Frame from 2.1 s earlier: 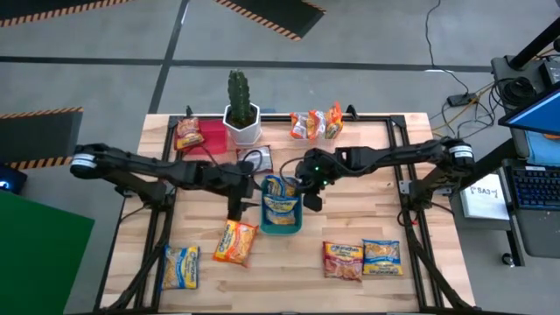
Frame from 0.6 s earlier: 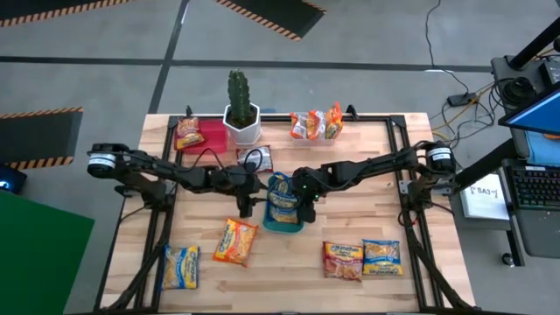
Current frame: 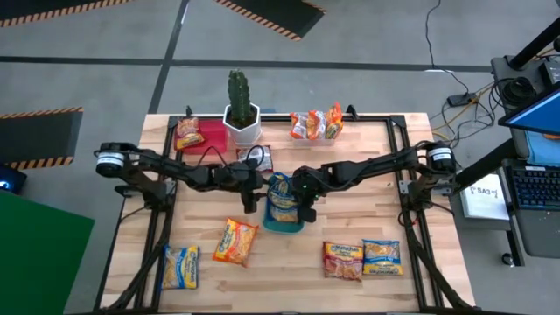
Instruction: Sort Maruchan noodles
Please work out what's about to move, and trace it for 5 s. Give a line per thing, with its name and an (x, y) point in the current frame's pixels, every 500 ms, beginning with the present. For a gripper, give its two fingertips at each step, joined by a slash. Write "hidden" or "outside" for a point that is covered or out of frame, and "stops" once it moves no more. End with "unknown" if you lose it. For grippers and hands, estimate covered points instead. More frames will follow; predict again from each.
robot's left gripper: (271, 185)/(271, 194) (269, 172)/(269, 181) (270, 183)/(269, 195) (273, 186)/(273, 199) (272, 186)/(272, 198) (272, 187)/(272, 197) (273, 187)/(273, 195) (276, 186)/(275, 200) (279, 190)/(277, 202) (279, 195)/(278, 196) (283, 185)/(283, 185)
robot's right gripper: (293, 200)/(293, 200) (293, 188)/(293, 188) (294, 193)/(295, 190) (298, 203)/(300, 190) (297, 204)/(299, 192) (295, 204)/(297, 194) (294, 198)/(294, 198) stops

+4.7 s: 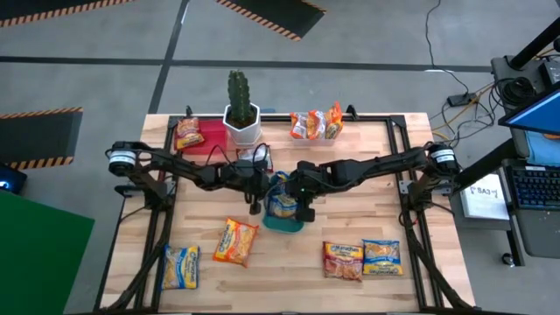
teal container: (283, 205) (283, 205) (287, 199) (289, 196) stops
blue noodle packet: (283, 203) (281, 201) (285, 196) (287, 194) stops
red noodle packet: (343, 261) (343, 261) (343, 261) (343, 261) (343, 261) (343, 261) (343, 261) (343, 261) (341, 260) (335, 257) (316, 239)
robot's left gripper: (280, 193)/(280, 193) (284, 183)/(284, 183) (284, 191)/(284, 191) (281, 185)/(281, 185) (271, 183)/(271, 183) (261, 193)/(261, 193) (261, 193)/(261, 193) (263, 192)/(263, 192) stops
robot's right gripper: (292, 196)/(292, 196) (287, 207)/(287, 207) (289, 200)/(289, 200) (291, 197)/(291, 197) (295, 210)/(295, 210) (323, 247)/(323, 247) (330, 248)/(330, 247) (337, 257)/(338, 244) (332, 255)/(333, 245) (328, 252)/(328, 251) (317, 238)/(317, 237)

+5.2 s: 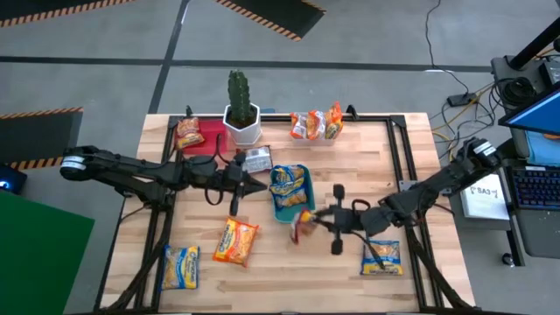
red noodle packet: (304, 225) (292, 191) (289, 182) (288, 180) (286, 178) (255, 152) (217, 120) (200, 110) (198, 115) (199, 120) (200, 125)
robot's left gripper: (267, 187)/(267, 187) (269, 180)/(268, 193) (277, 179)/(276, 198) (284, 173)/(285, 188) (285, 176)/(285, 178) (270, 162)/(270, 163) (207, 113)/(208, 114) (195, 112)/(196, 112) (197, 119)/(198, 119) (200, 121)/(202, 121) (199, 132)/(201, 132)
robot's right gripper: (307, 217)/(307, 216) (298, 179)/(298, 178) (294, 173)/(295, 173) (293, 174)/(294, 173) (293, 174)/(294, 172) (304, 167)/(310, 155) (314, 162)/(320, 151) (314, 156)/(320, 145) stops

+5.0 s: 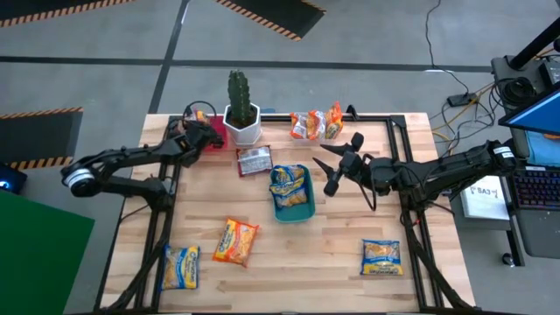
robot's left gripper: (199, 132)/(201, 132) (193, 135)/(195, 135) (188, 132)/(197, 134) (192, 130)/(201, 133) (194, 134)/(195, 134) (191, 140)/(192, 140) (224, 160)/(225, 160) (247, 162)/(249, 166) (254, 162)/(259, 173) (254, 164)/(258, 173) (252, 166)/(253, 167)

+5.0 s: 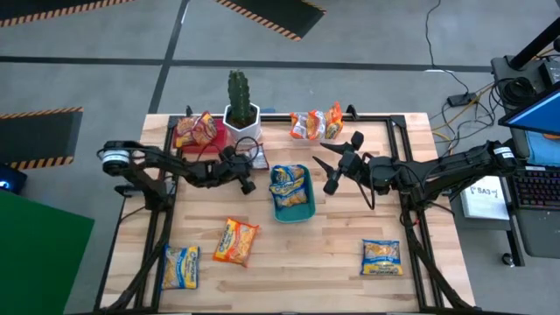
red noodle packet with white label: (252, 157) (227, 139) (213, 121) (208, 113) (210, 117) (213, 122) (214, 126) stops
robot's left gripper: (252, 166)/(253, 167) (228, 143)/(229, 143) (190, 111)/(190, 111) (205, 114)/(205, 114) (211, 121)/(212, 121) (214, 124)/(215, 124) (210, 128)/(212, 127) (222, 122)/(225, 123) (216, 127)/(216, 127) stops

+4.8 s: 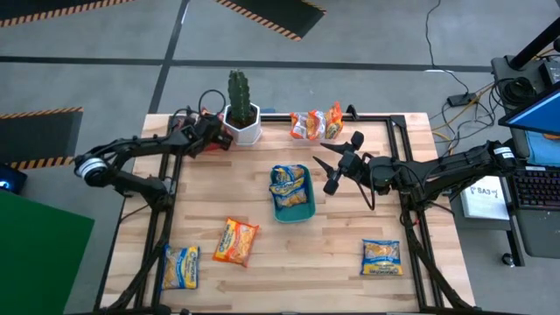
orange noodle packet: (236, 242) (236, 242) (236, 242) (236, 242) (239, 243) (242, 245) (250, 247) (257, 250) (263, 253) stops
robot's left gripper: (214, 129)/(214, 129) (215, 133)/(215, 133) (235, 175)/(235, 175) (235, 217)/(235, 217) (231, 238)/(231, 238) (245, 246)/(245, 246) (243, 264)/(243, 264) (251, 260)/(251, 260) (251, 260)/(251, 260) (253, 243)/(253, 243) (256, 245)/(256, 245)
robot's right gripper: (314, 156)/(320, 145) (314, 156)/(320, 145) (311, 168)/(316, 157) (315, 227)/(313, 219) (326, 257)/(330, 251) (315, 258)/(320, 252) (298, 259)/(303, 251) (282, 258)/(287, 247) (278, 257)/(285, 246) (274, 253)/(281, 243) (266, 254)/(272, 244)

